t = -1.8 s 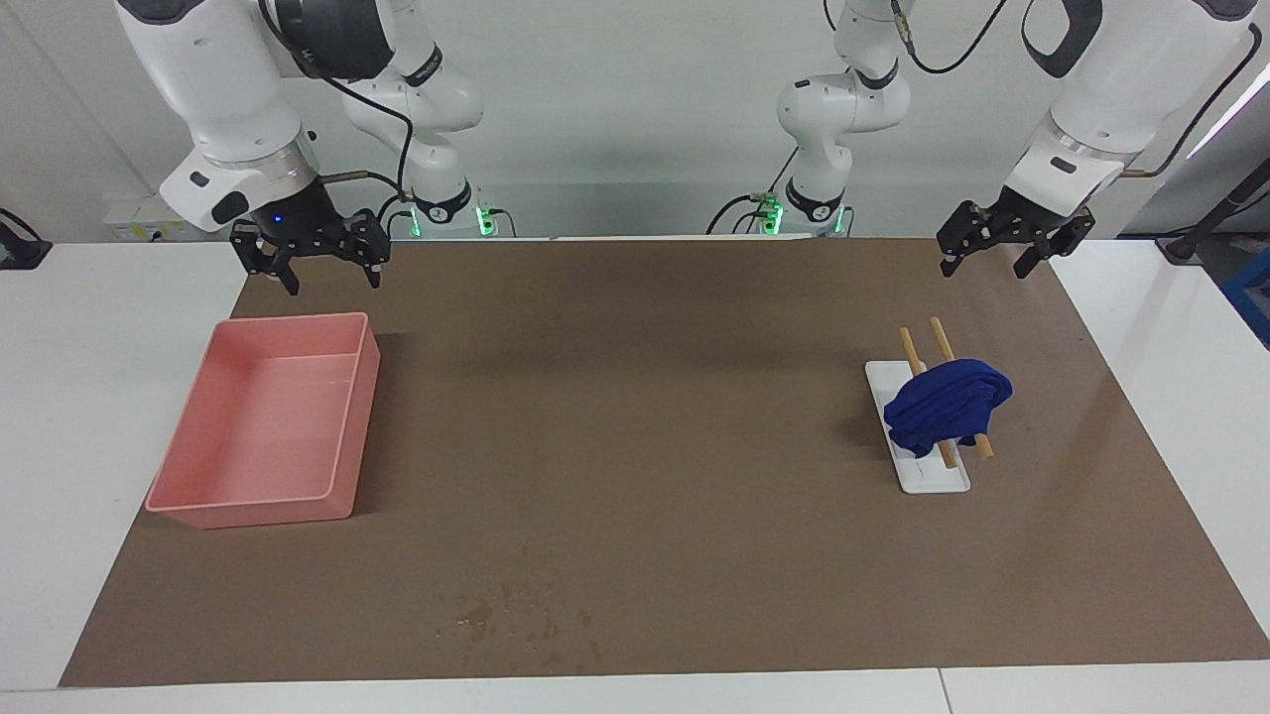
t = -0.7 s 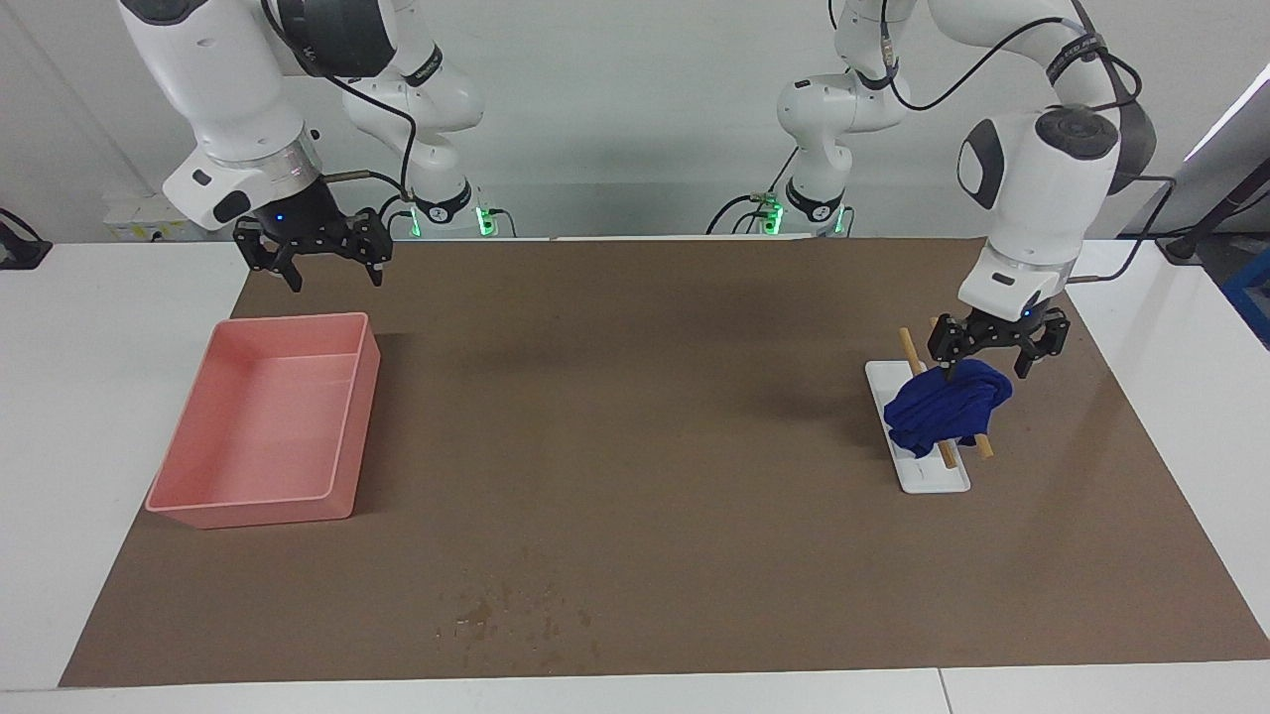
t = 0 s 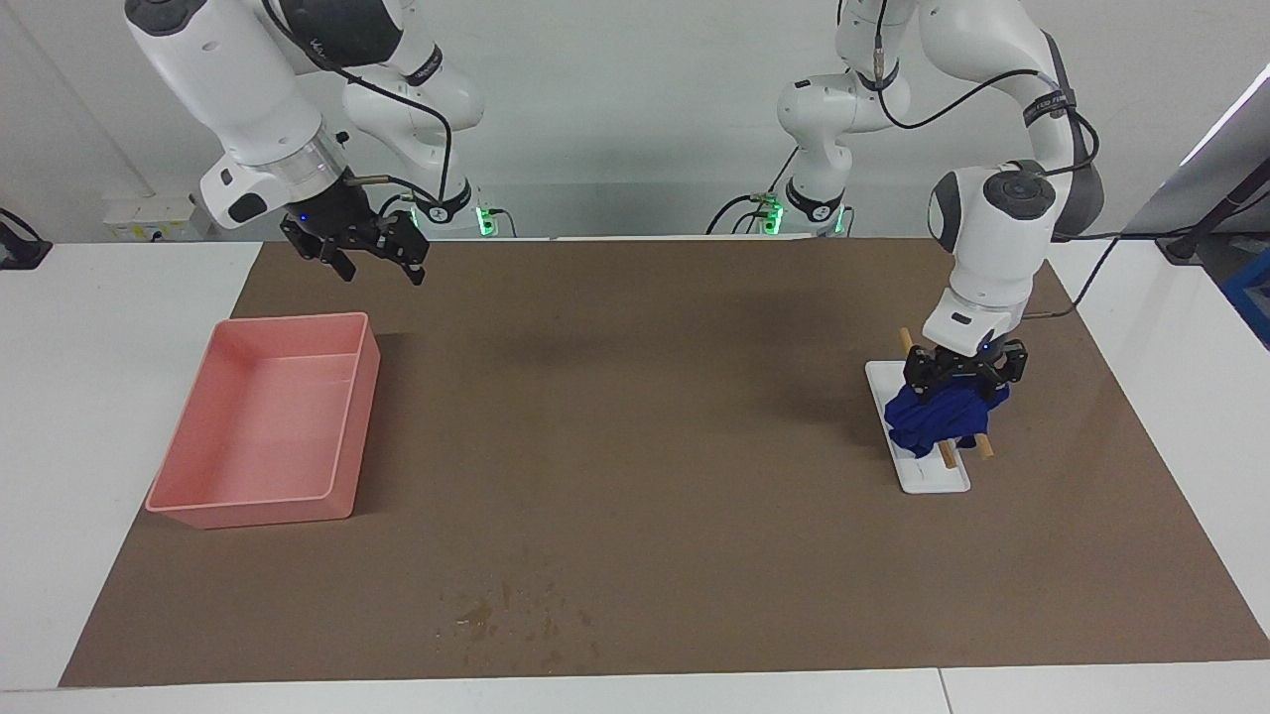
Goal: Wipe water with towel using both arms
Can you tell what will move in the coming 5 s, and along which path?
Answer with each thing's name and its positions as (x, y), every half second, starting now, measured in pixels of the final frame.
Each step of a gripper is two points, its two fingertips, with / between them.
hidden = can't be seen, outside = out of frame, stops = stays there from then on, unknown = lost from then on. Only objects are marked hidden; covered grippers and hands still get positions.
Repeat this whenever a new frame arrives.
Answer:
blue towel: (945, 411) (947, 411) (948, 410) (907, 397) (819, 374) (740, 343) (694, 321) (686, 312) stops
robot's left gripper: (928, 401)/(988, 397) (961, 400)/(983, 398) (968, 396)/(984, 394) (935, 389)/(940, 382) (857, 367)/(852, 356) (755, 337)/(751, 326) (710, 311)/(706, 300) (705, 295)/(702, 284) (707, 294)/(704, 283) (703, 293)/(700, 282) (710, 305)/(706, 275)
robot's right gripper: (354, 276)/(418, 279) (461, 249)/(511, 266) (531, 263)/(561, 287) (571, 263)/(582, 291) (627, 255)/(634, 285) (661, 262)/(663, 295) (682, 274)/(687, 307) (684, 278)/(691, 311) (689, 295)/(694, 309) stops

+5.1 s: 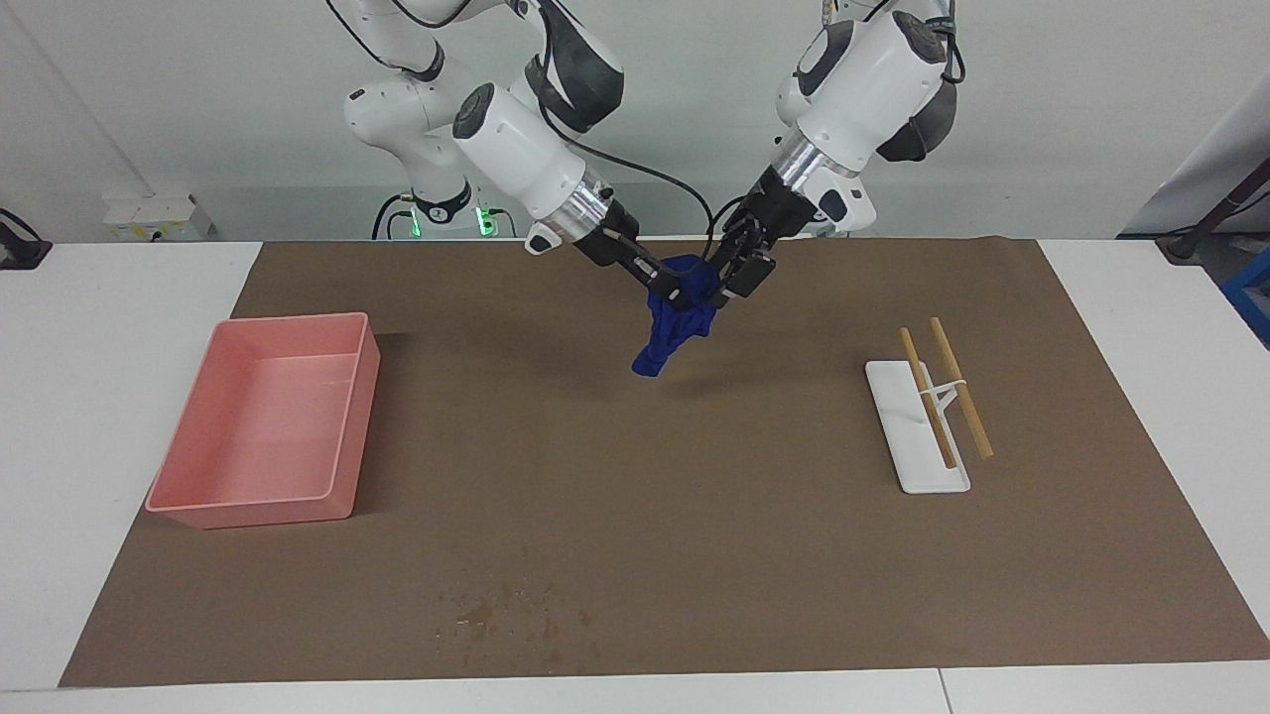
blue towel: (679, 309) (619, 308) (557, 305) (509, 296) (502, 301) (504, 313) (454, 330) (458, 324) (508, 306) (517, 305) (504, 307)
robot's left gripper: (715, 308)/(713, 275) (770, 323)/(800, 302) (854, 297)/(916, 289) (904, 278)/(972, 278) (901, 277)/(967, 276) (919, 261)/(987, 263) (917, 262)/(985, 265) (917, 262)/(985, 264) (917, 262)/(985, 264) (918, 262)/(986, 264) (923, 272)/(990, 271)
robot's right gripper: (677, 300)/(684, 305) (642, 299)/(652, 302) (544, 287)/(556, 288) (500, 267)/(511, 268) (496, 284)/(506, 285) (504, 304)/(515, 305) (434, 327)/(446, 326) (446, 321)/(457, 321) (501, 299)/(511, 300) (547, 292)/(557, 294) (483, 304)/(493, 305)

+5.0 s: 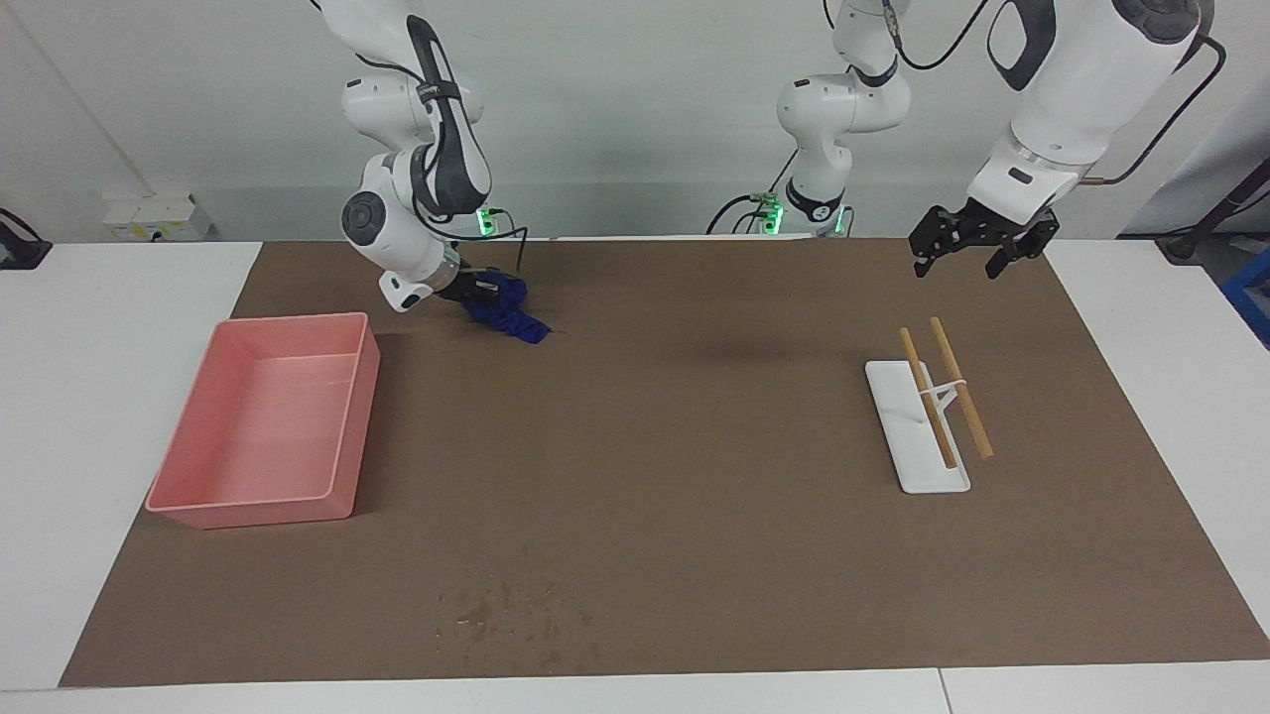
blue towel: (504, 307) (463, 307) (485, 293) (525, 288) (543, 288) (486, 301) (467, 293) (502, 289) (561, 288) (538, 277) (449, 272)
robot's right gripper: (484, 304)/(494, 305) (444, 305)/(453, 305) (474, 287)/(483, 288) (527, 278)/(536, 280) (548, 278)/(557, 280) (469, 298)/(478, 298) (453, 291)/(462, 292) (495, 283)/(503, 284) (556, 279)/(565, 282) (551, 264)/(561, 267) (441, 247)/(454, 249)

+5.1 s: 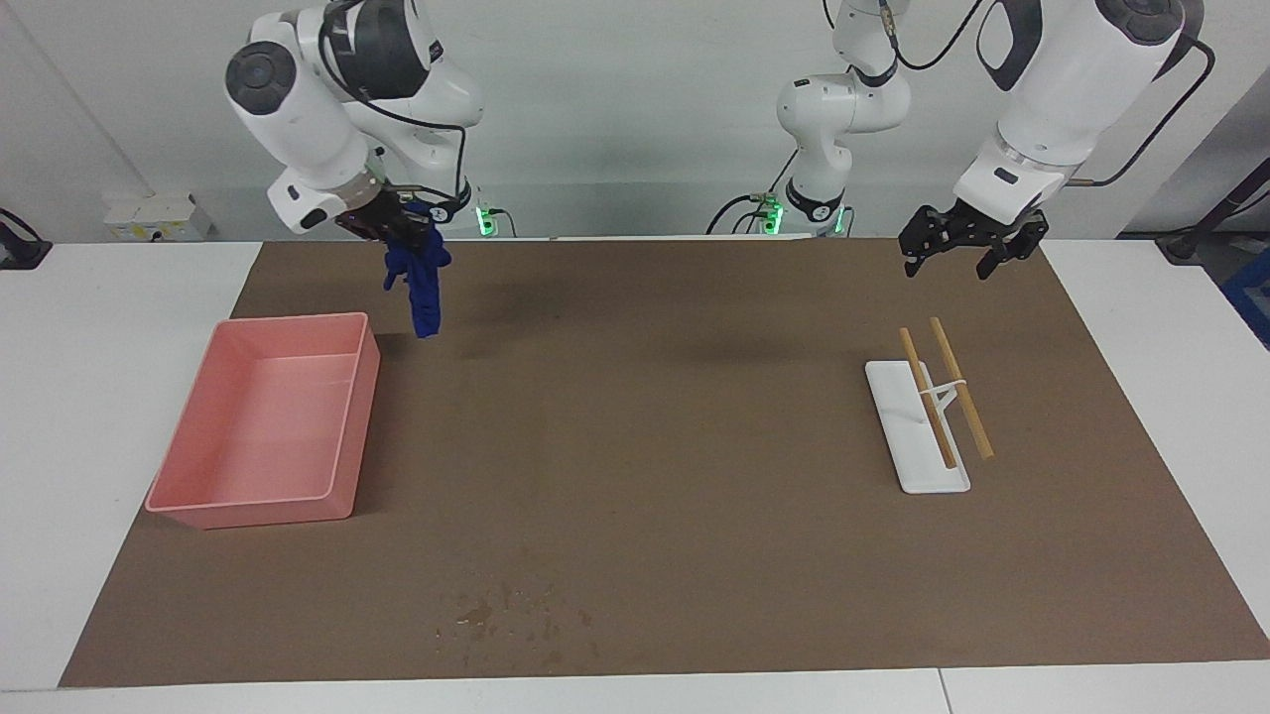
blue towel: (419, 272) (321, 301) (257, 363) (275, 394) (296, 415) stops
robot's right gripper: (402, 249)/(415, 250) (302, 274)/(318, 272) (225, 337)/(241, 333) (249, 370)/(265, 366) (219, 359)/(286, 340) (198, 262)/(277, 243) (260, 243)/(340, 232) (249, 260)/(330, 249) (252, 259)/(332, 250) (252, 258)/(332, 251) (266, 249)/(345, 243)

